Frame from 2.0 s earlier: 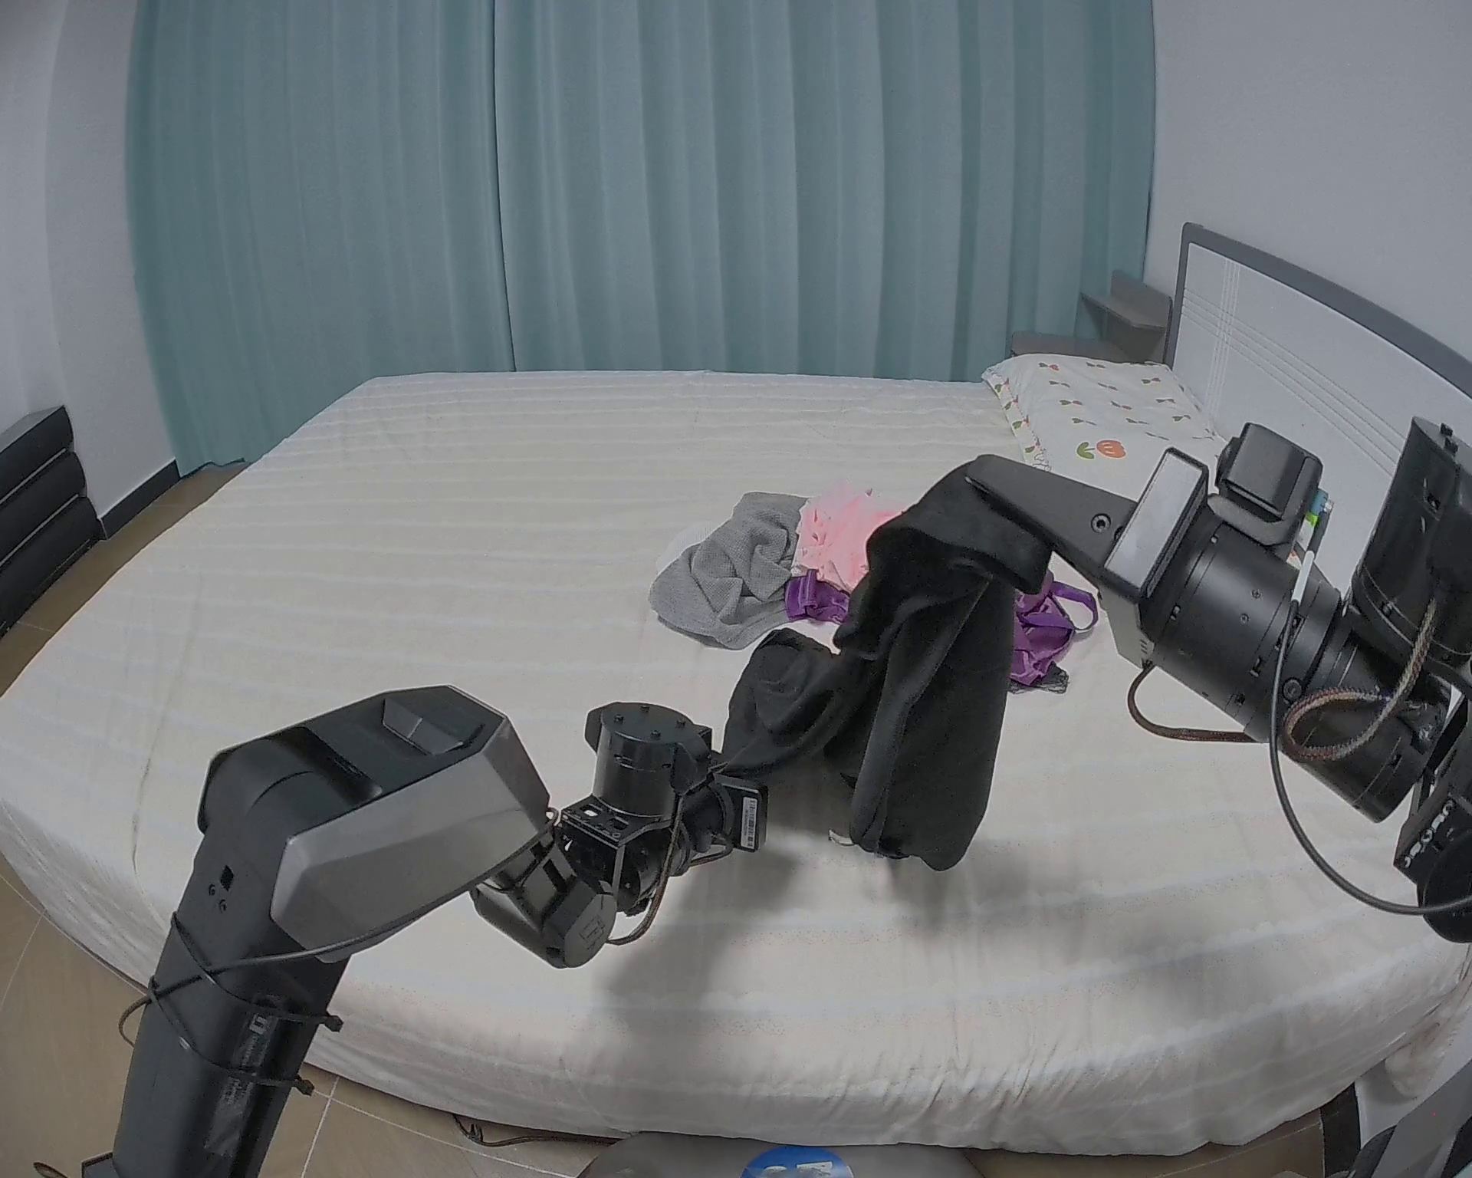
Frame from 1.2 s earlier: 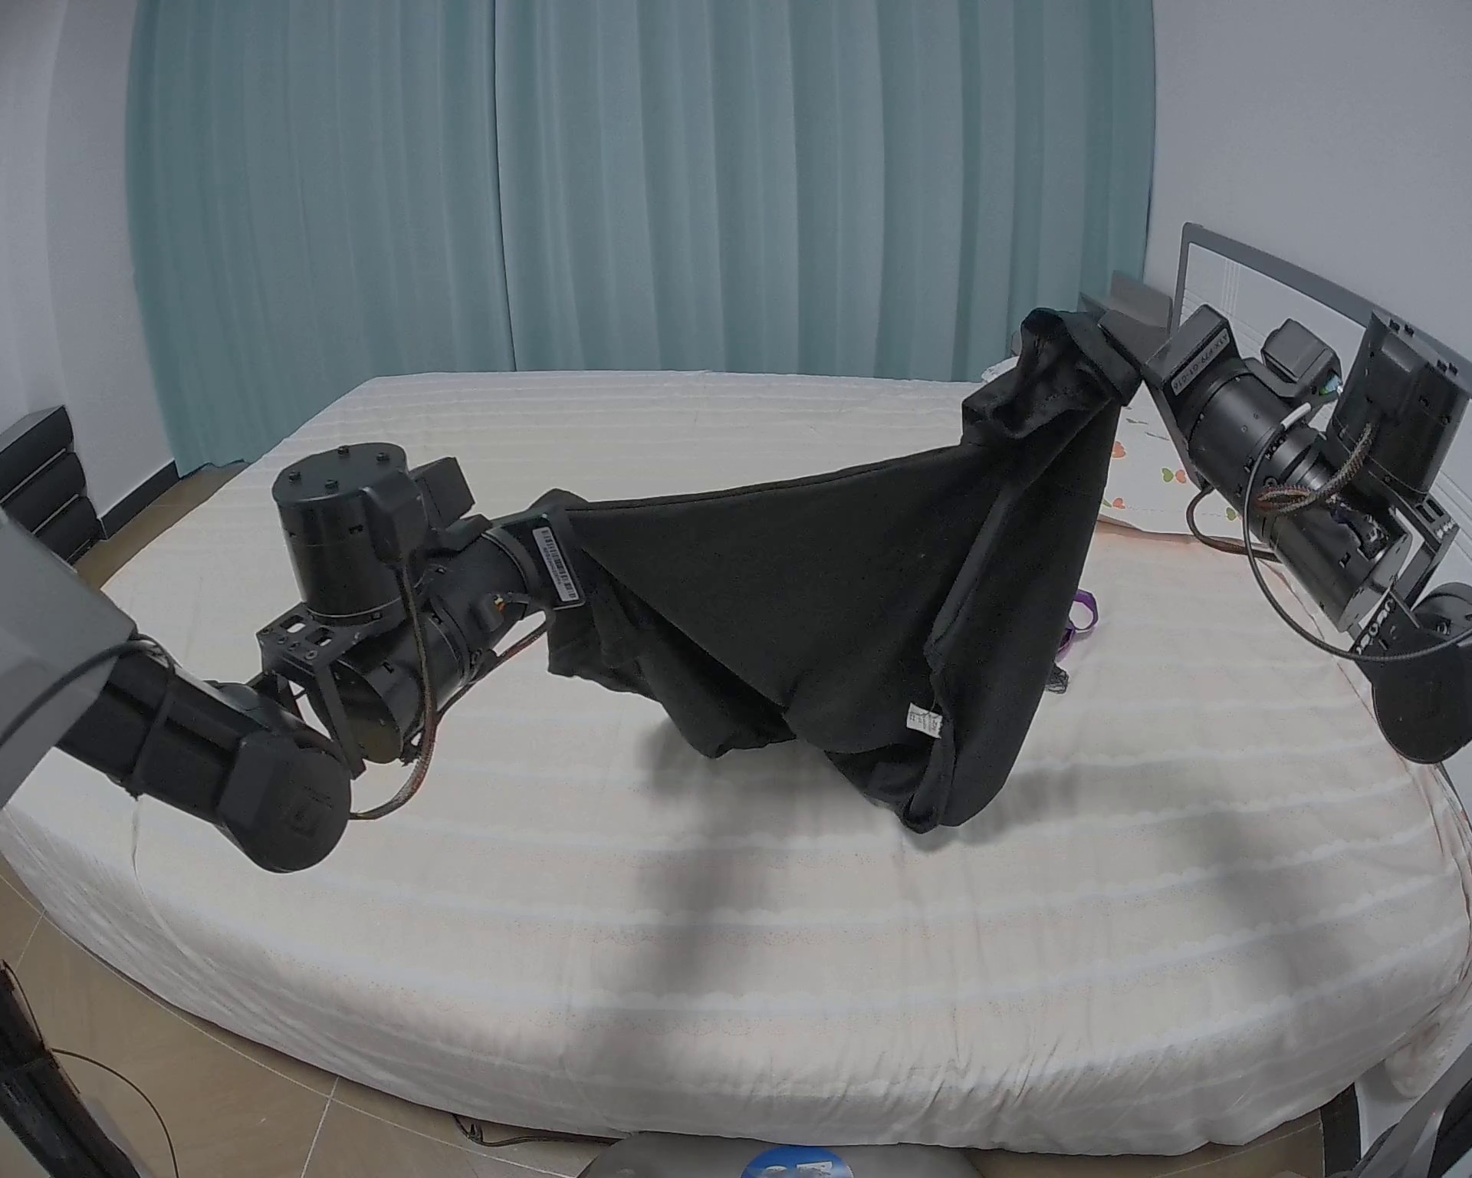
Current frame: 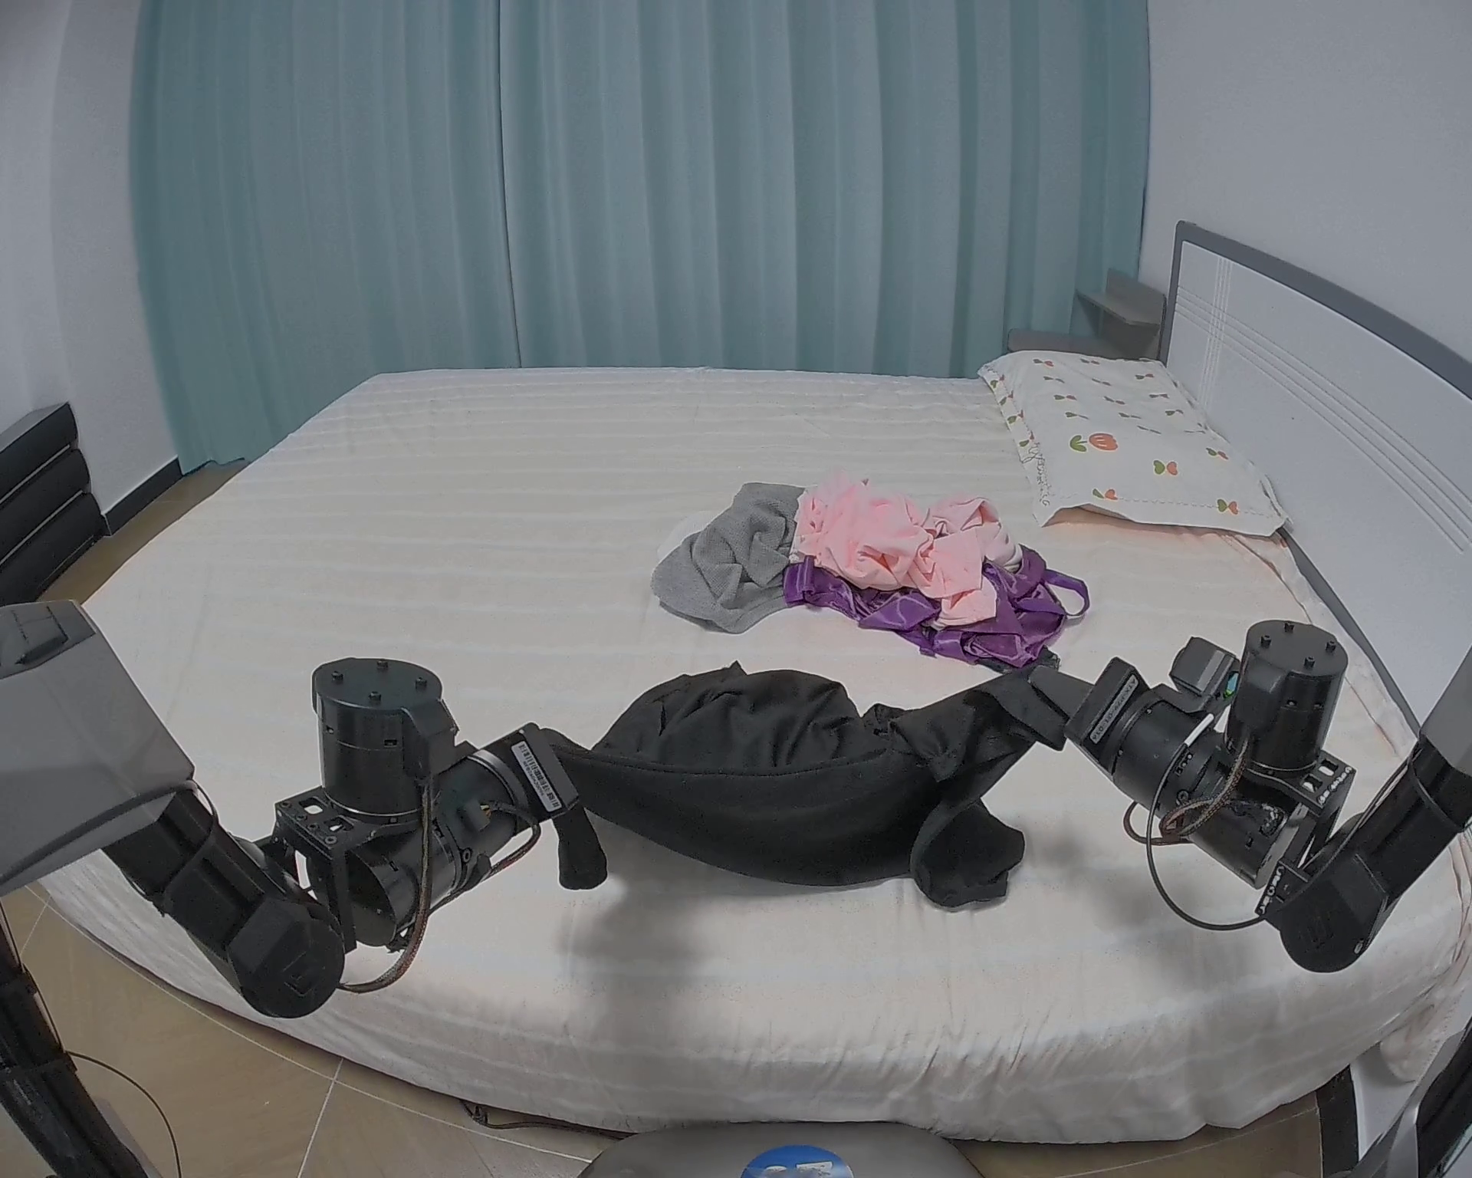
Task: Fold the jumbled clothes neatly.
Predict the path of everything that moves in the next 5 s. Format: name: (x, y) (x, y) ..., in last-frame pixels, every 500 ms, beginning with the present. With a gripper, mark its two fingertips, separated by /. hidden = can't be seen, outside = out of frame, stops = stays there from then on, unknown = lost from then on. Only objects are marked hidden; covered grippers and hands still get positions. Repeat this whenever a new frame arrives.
black T-shirt: (805, 778) (817, 777) (828, 775) (849, 771) (869, 767) (886, 766) (886, 780) (886, 736) (867, 614) (839, 625) (835, 706)
robot's left gripper: (544, 745)/(550, 742) (540, 742)/(546, 739) (537, 737)/(543, 733) (532, 728)/(538, 725) (528, 722)/(534, 718) (513, 704)/(519, 701) (499, 737)/(505, 734) (498, 729)/(505, 726) (483, 571)/(490, 566) (507, 506)/(514, 501) (564, 600)/(570, 596)
robot's right gripper: (1038, 679)/(1042, 683) (1041, 666)/(1044, 670) (1041, 653)/(1045, 657) (1051, 643)/(1054, 647) (1054, 626)/(1057, 630) (1055, 600)/(1058, 604) (1074, 642)/(1077, 646) (1148, 589)/(1150, 594) (1219, 339)/(1221, 346) (1115, 377)/(1119, 383) (1048, 508)/(1052, 513)

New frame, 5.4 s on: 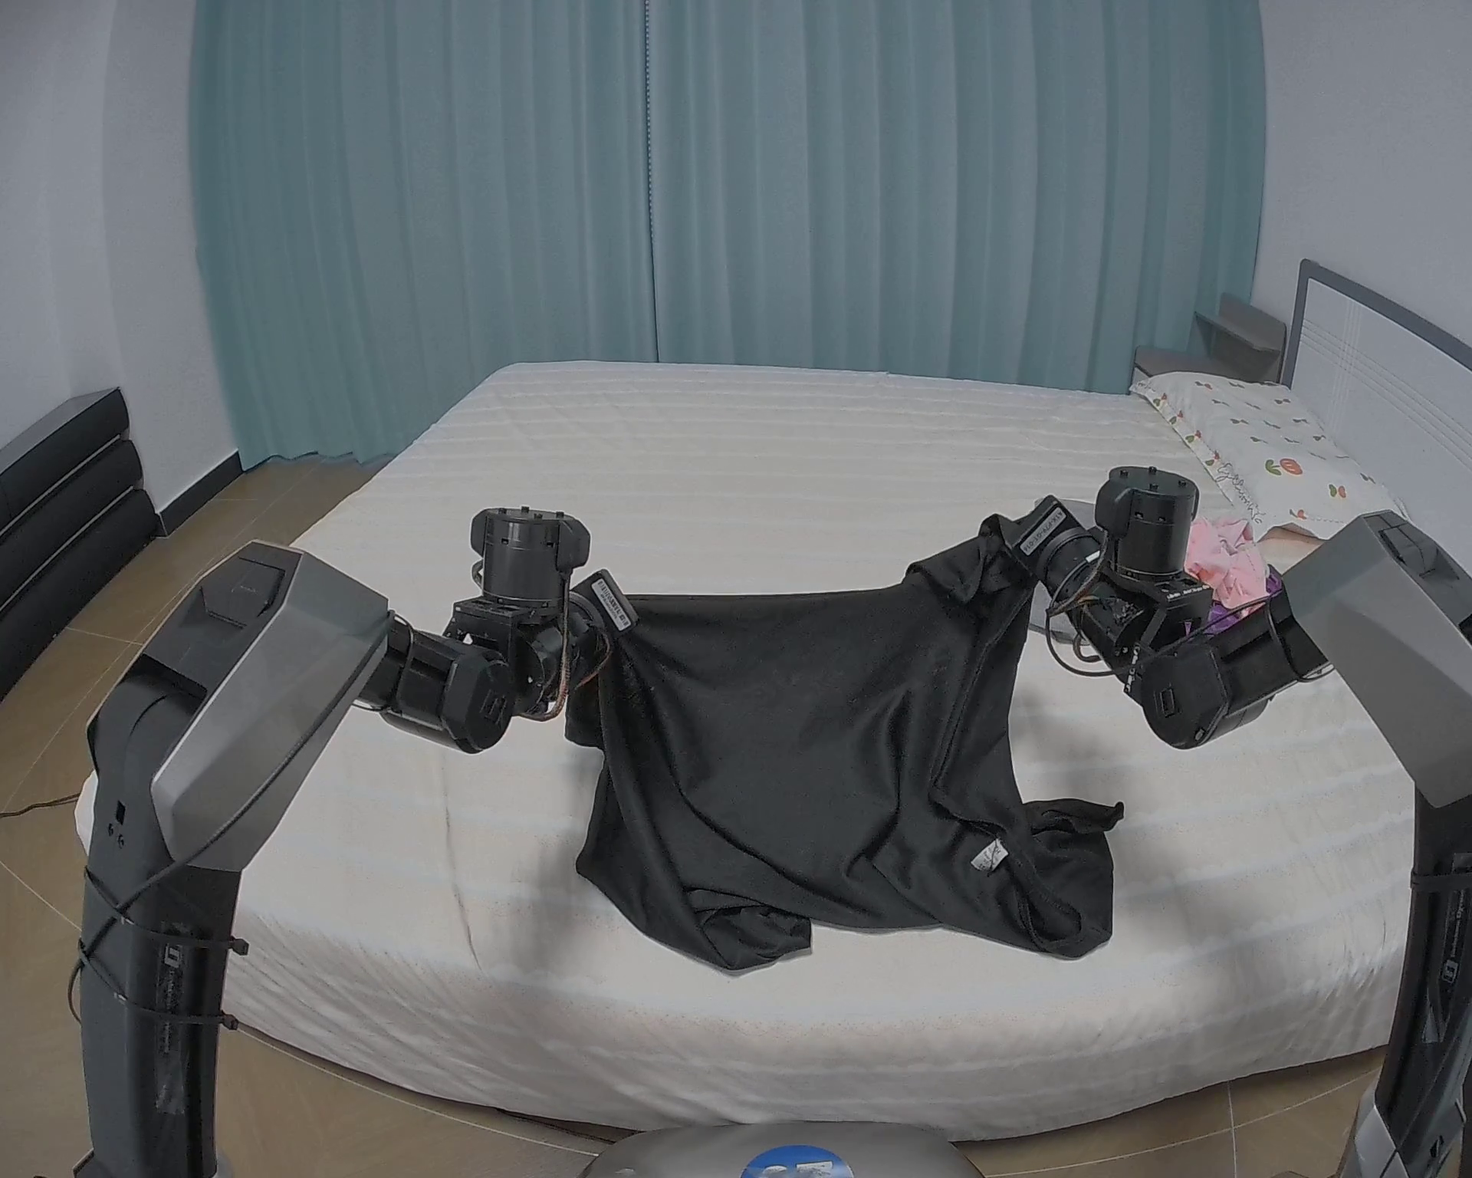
black T-shirt: (833, 771) (829, 800) (828, 807) (828, 808) (828, 813) (826, 835) (816, 836) (806, 837) stops
robot's left gripper: (590, 613)/(596, 610) (587, 653)/(630, 623) (534, 700)/(610, 650) (489, 731)/(570, 676) (468, 769)/(543, 699) (465, 796)/(541, 725) (474, 812)/(551, 743) (481, 841)/(552, 762) (489, 851)/(556, 773) (489, 862)/(556, 785) (489, 863)/(557, 787)
robot's right gripper: (1038, 529)/(1042, 533) (1002, 563)/(1038, 597) (1021, 580)/(1083, 637) (1062, 621)/(1120, 687) (1071, 674)/(1127, 739) (1062, 694)/(1120, 757) (1047, 718)/(1107, 777) (983, 754)/(1054, 805) (927, 787)/(1015, 815) (976, 834)/(981, 835) (951, 828)/(1000, 832)

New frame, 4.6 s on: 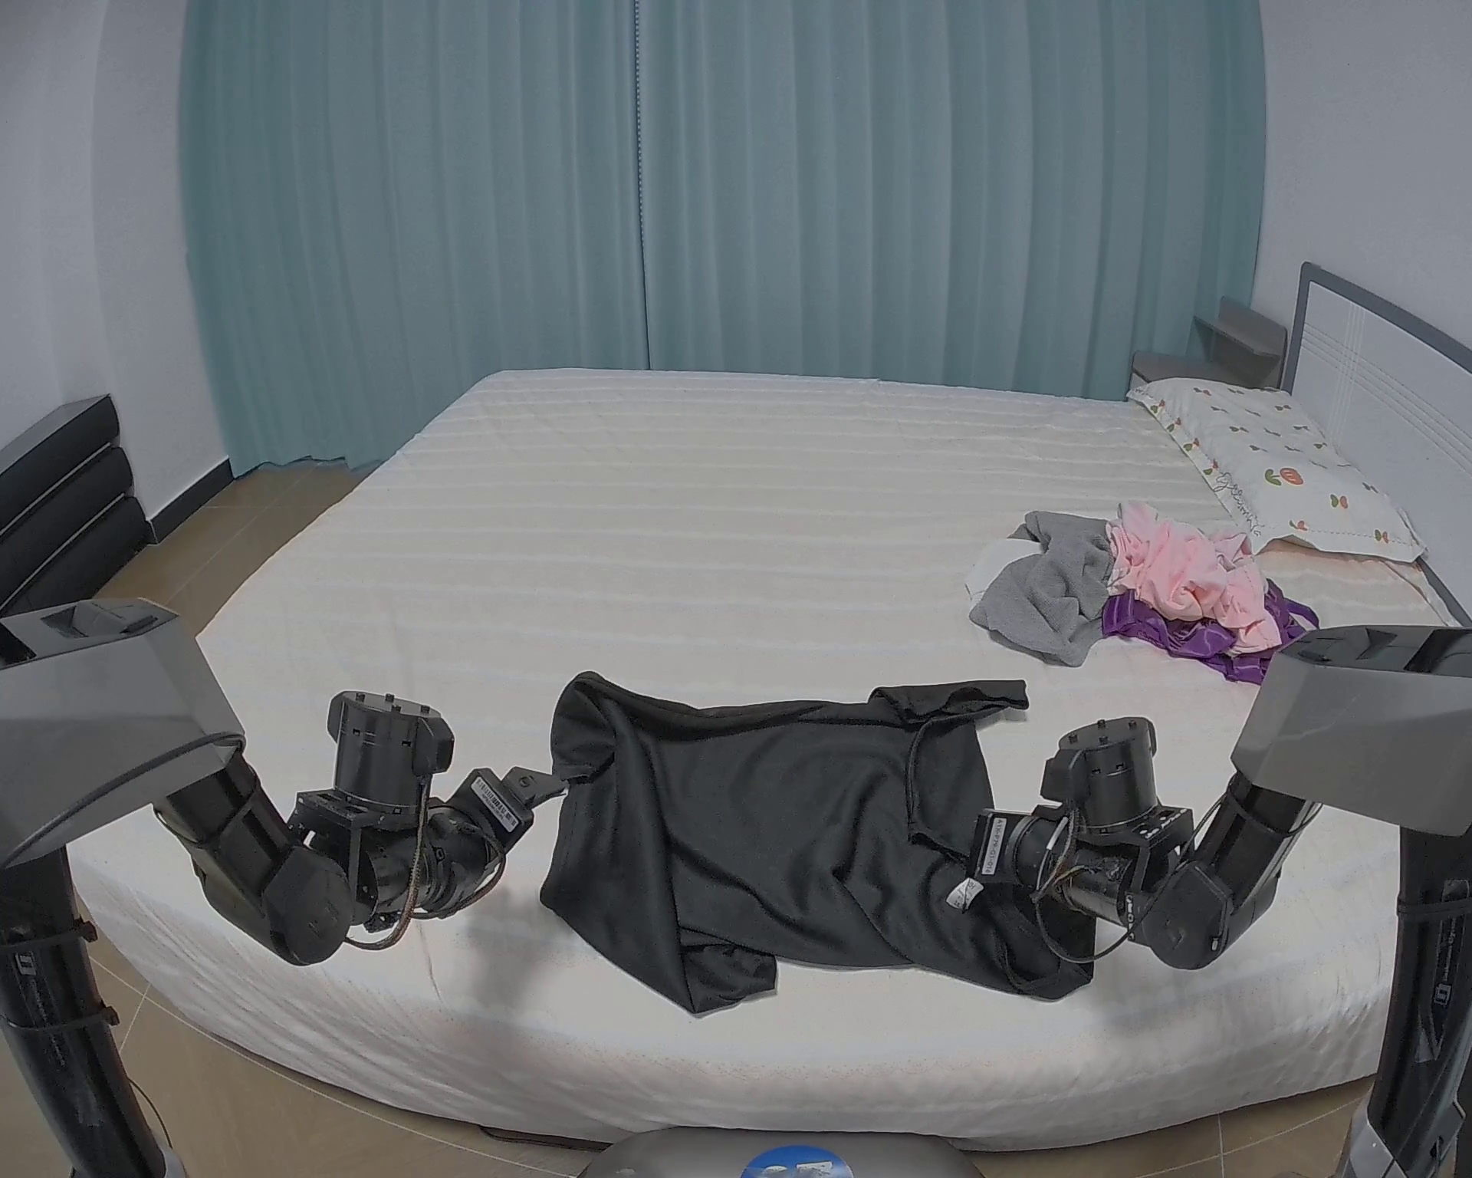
robot's left gripper: (489, 862)/(557, 785) (489, 864)/(557, 787) (489, 867)/(557, 791) (489, 868)/(557, 792) (488, 868)/(555, 792) (488, 869)/(555, 793) (502, 896)/(577, 826) (512, 919)/(593, 857) (536, 918)/(627, 866) (589, 900)/(603, 893) (508, 840)/(513, 837)
robot's right gripper: (979, 829)/(985, 829) (928, 839)/(1009, 844) (951, 865)/(967, 865) (996, 788)/(1001, 789) (1062, 696)/(1066, 697) (1076, 675)/(1085, 682) (1060, 681)/(1122, 732) (1080, 760)/(1136, 817) (1072, 807)/(1125, 869) (1074, 819)/(1128, 880) (1075, 828)/(1132, 886)

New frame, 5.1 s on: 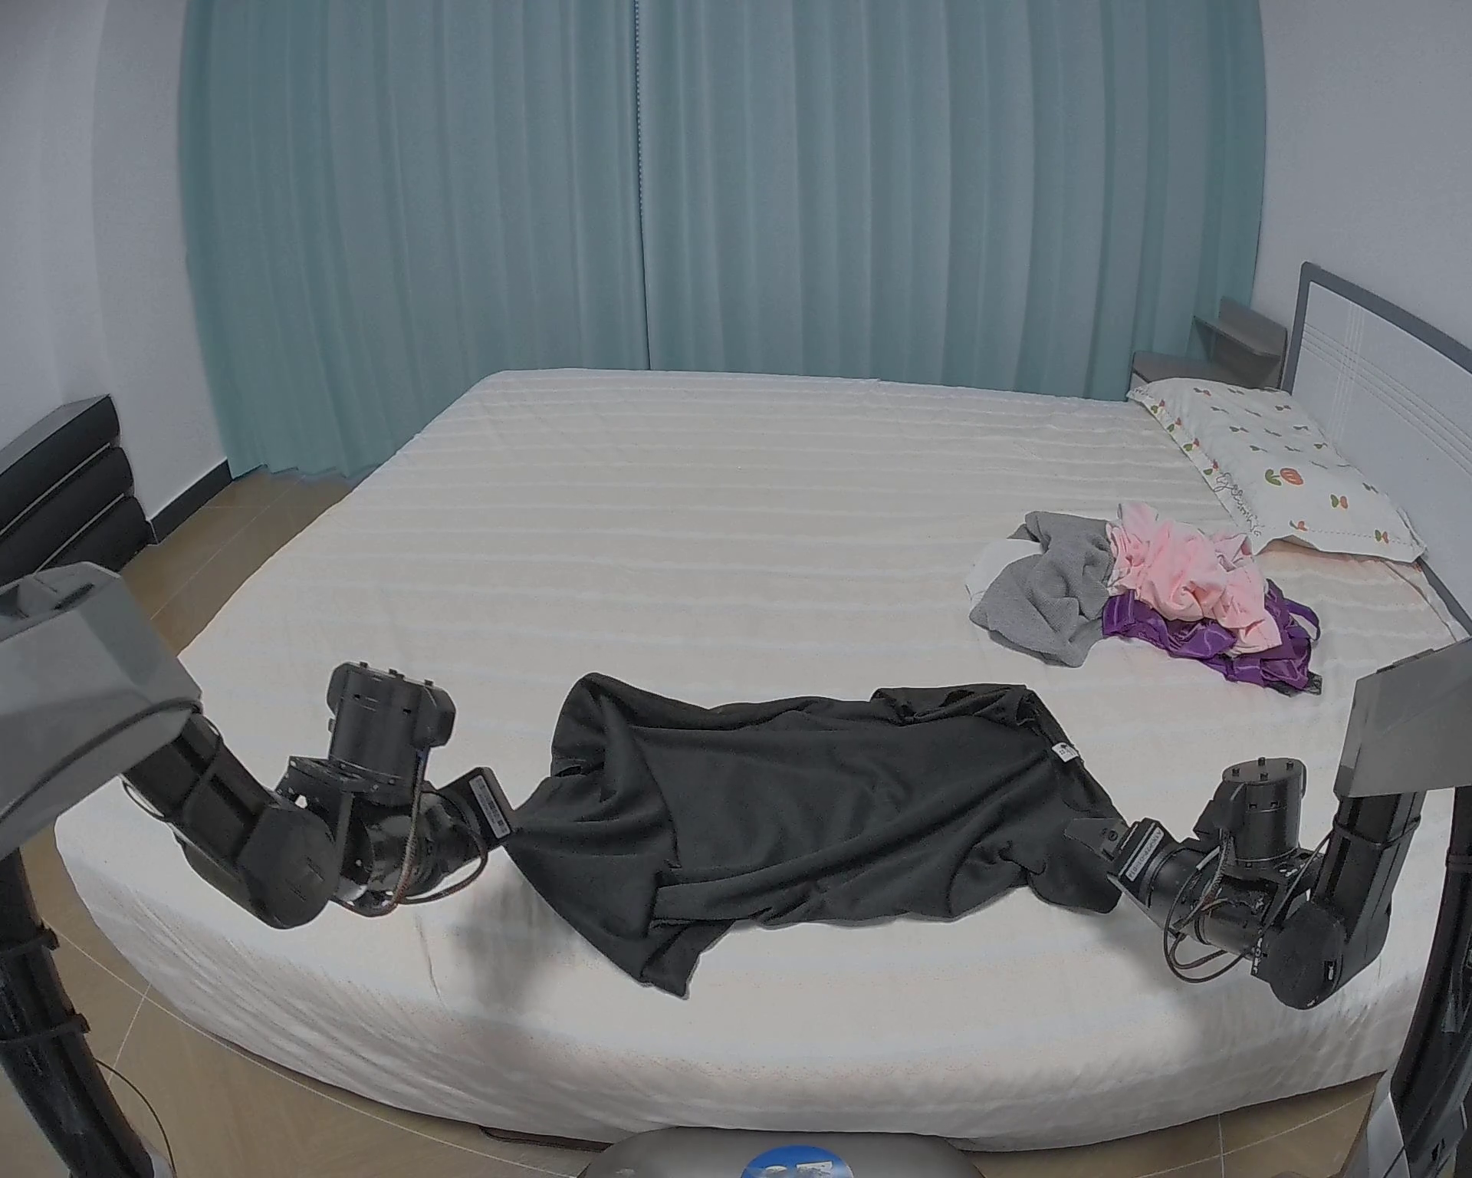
black T-shirt: (805, 814) (787, 812) (777, 810) (770, 807) (766, 805) (766, 803) (770, 793) (779, 782) (791, 793) (814, 818) (821, 847)
robot's left gripper: (489, 825)/(494, 822) (418, 752)/(423, 749) (427, 774)/(432, 771) (488, 853)/(493, 850) (494, 949)/(591, 907) (535, 923)/(585, 903) (518, 855)/(523, 852) (492, 825)/(498, 822) (487, 816)/(493, 813) (463, 838)/(469, 836) (447, 883)/(452, 882)
robot's right gripper: (1073, 830)/(1131, 886) (1067, 849)/(1099, 876) (1080, 774)/(1084, 778) (1044, 695)/(1073, 730) (1064, 686)/(1111, 757) (1087, 725)/(1137, 795) (1032, 765)/(1091, 825) (1049, 801)/(1053, 804) (1086, 798)/(1090, 802) (1153, 859)/(1158, 862) (1179, 925)/(1184, 926)

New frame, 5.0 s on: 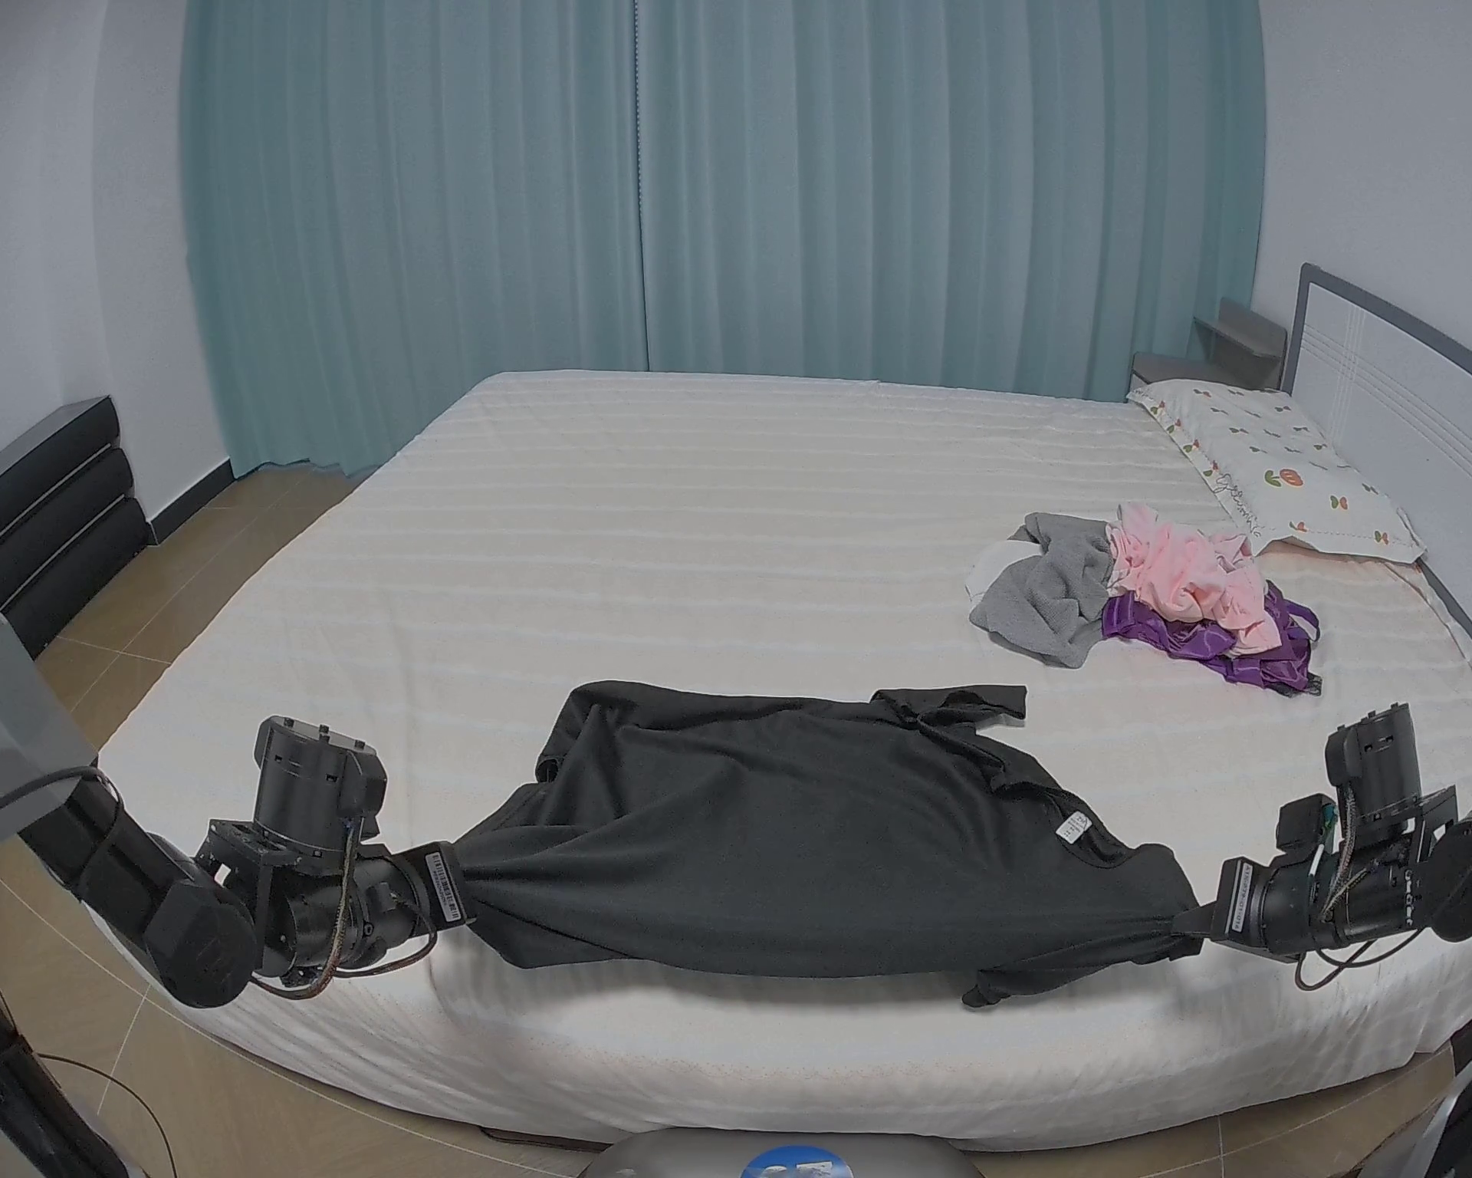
black T-shirt: (821, 847) (810, 878) (805, 886) (805, 886) (803, 889) (800, 893) (812, 904) (846, 925) stops
robot's left gripper: (447, 883)/(452, 882) (414, 919)/(519, 889) (424, 907)/(524, 863) (435, 902)/(528, 849) (439, 899)/(529, 839) (433, 901)/(521, 840) (429, 896)/(516, 834) (451, 879)/(539, 817) (507, 820)/(591, 758) (563, 793)/(632, 751) (557, 720)/(561, 717)
robot's right gripper: (1179, 925)/(1184, 926) (1100, 905)/(1178, 931) (1098, 873)/(1171, 909) (1095, 831)/(1155, 890) (1099, 830)/(1154, 894) (1096, 840)/(1152, 903) (1095, 842)/(1151, 904) (1093, 842)/(1149, 905) (1090, 845)/(1147, 907) (1088, 834)/(1143, 897) (1098, 824)/(1148, 891)

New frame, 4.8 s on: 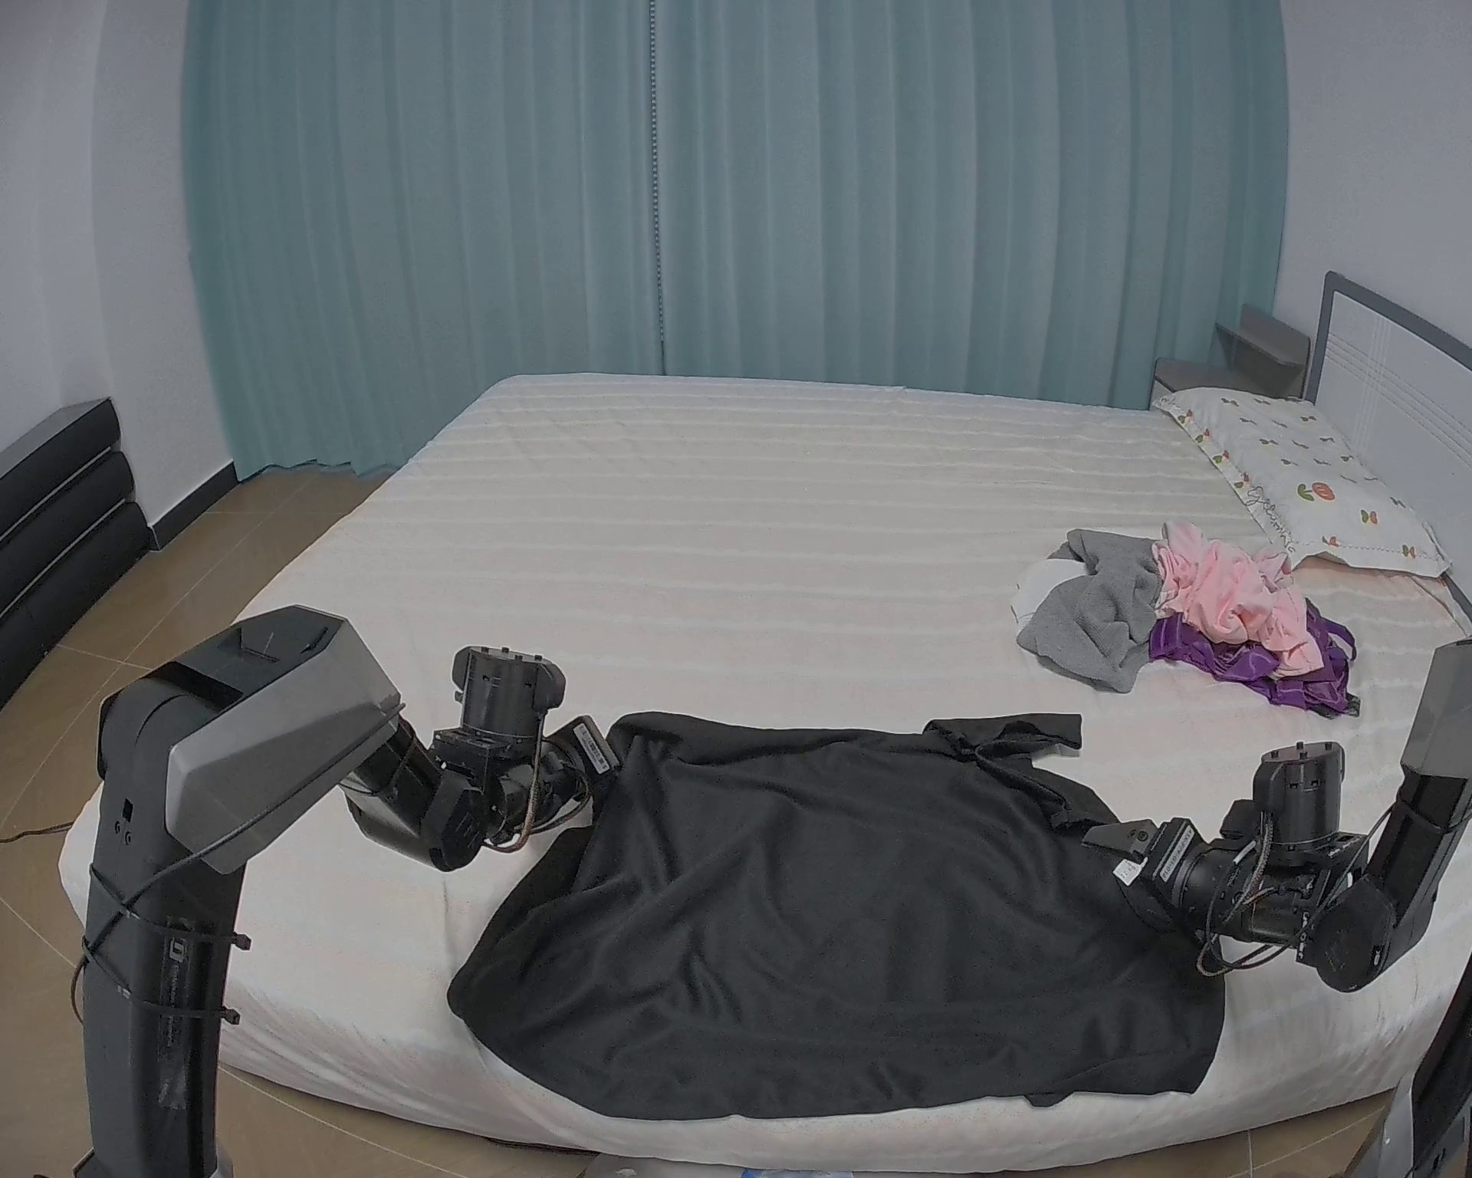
black T-shirt: (846, 932) (837, 925) (823, 913) (823, 915) (823, 912) (823, 906) (826, 874) (828, 842) (828, 863) stops
robot's left gripper: (584, 758)/(589, 755) (518, 687)/(522, 683) (511, 626)/(515, 622) (501, 652)/(506, 649) (496, 657)/(501, 653) (489, 661)/(493, 658) (486, 606)/(490, 603) (481, 612)/(485, 609) (489, 674)/(524, 650) (452, 702)/(524, 654) (418, 767)/(495, 711)
robot's right gripper: (1090, 840)/(1143, 903) (1110, 781)/(1152, 855) (1095, 786)/(1131, 867) (1058, 772)/(1097, 850) (1029, 759)/(1053, 797) (1072, 720)/(1075, 725) (1120, 674)/(1122, 679) (1129, 675)/(1130, 680) (1117, 698)/(1122, 711) (1116, 657)/(1150, 729) (1123, 717)/(1165, 783)

